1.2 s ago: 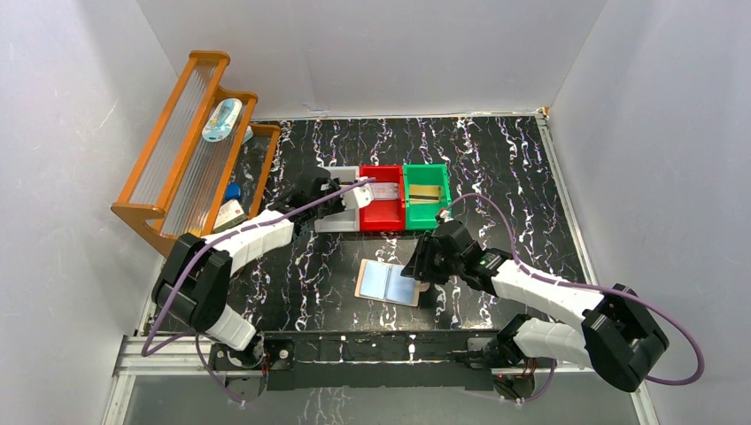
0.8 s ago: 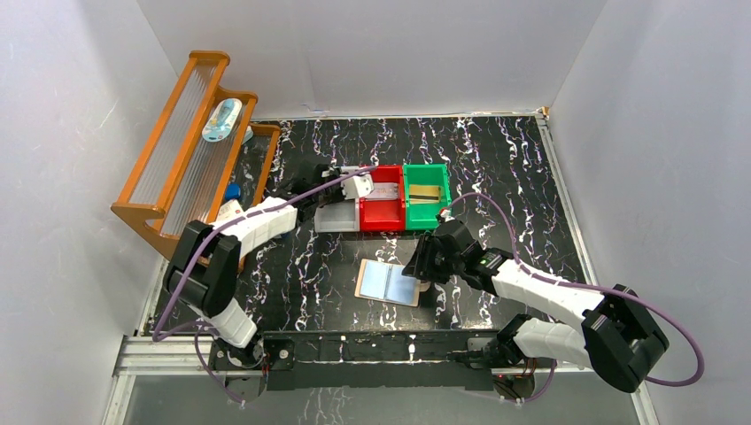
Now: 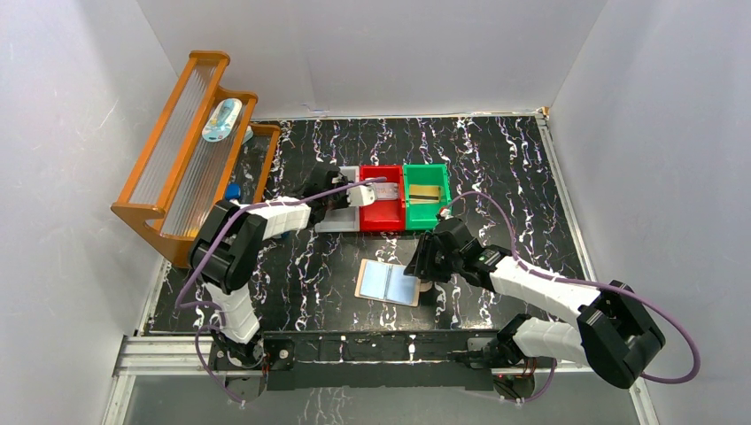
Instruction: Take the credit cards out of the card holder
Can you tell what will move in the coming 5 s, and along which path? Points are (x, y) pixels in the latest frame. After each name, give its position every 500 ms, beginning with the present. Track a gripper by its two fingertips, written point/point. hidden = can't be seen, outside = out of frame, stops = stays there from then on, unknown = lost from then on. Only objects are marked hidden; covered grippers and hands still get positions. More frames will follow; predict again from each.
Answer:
tan card holder with blue sleeves: (388, 283) (388, 283) (388, 283) (388, 283) (388, 283) (388, 283) (387, 283) (379, 283) (372, 284) (367, 287) (366, 288)
robot's left gripper: (334, 189)/(334, 190) (332, 185)/(335, 194) (325, 167)/(337, 193) (313, 177)/(343, 199) (310, 223)/(339, 230) (318, 234)/(344, 239) (335, 252)/(354, 257) (353, 277)/(369, 282) (351, 285)/(367, 288) stops
robot's right gripper: (405, 271)/(419, 275) (406, 271)/(420, 275) (405, 271)/(420, 275) (396, 269)/(420, 274) (391, 278)/(417, 281) (389, 283)/(418, 286) (400, 283)/(413, 284) (391, 282)/(400, 283) (383, 283)/(392, 284) (377, 286)/(380, 287) (378, 287)/(379, 287)

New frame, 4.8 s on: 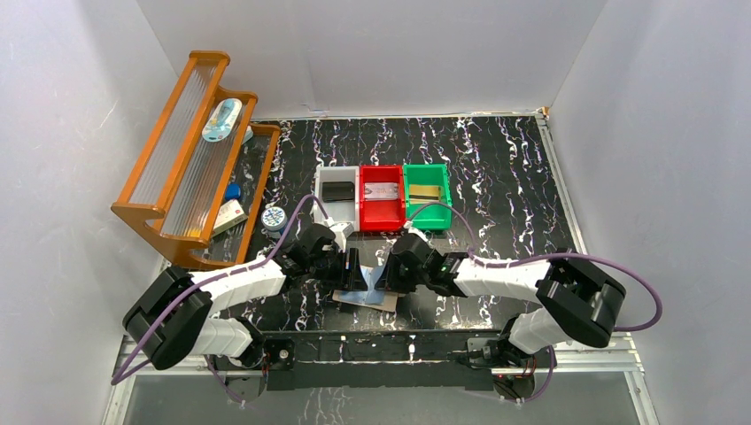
robot's left gripper: (353, 286)/(367, 288) (354, 287)/(366, 288) (354, 287)/(366, 288) (355, 287)/(366, 288) (350, 286)/(365, 288) (342, 283)/(362, 286) (352, 286)/(363, 287) (359, 285)/(364, 285) (327, 265)/(357, 266) (274, 226)/(312, 219) (252, 218)/(292, 207)
robot's right gripper: (376, 286)/(379, 286) (378, 288)/(379, 288) (376, 286)/(377, 287) (368, 283)/(369, 283) (376, 276)/(383, 279) (385, 273)/(393, 276) (379, 284)/(386, 287) (378, 283)/(385, 286) (384, 243)/(409, 246) (428, 212)/(462, 216) (441, 198)/(475, 203)

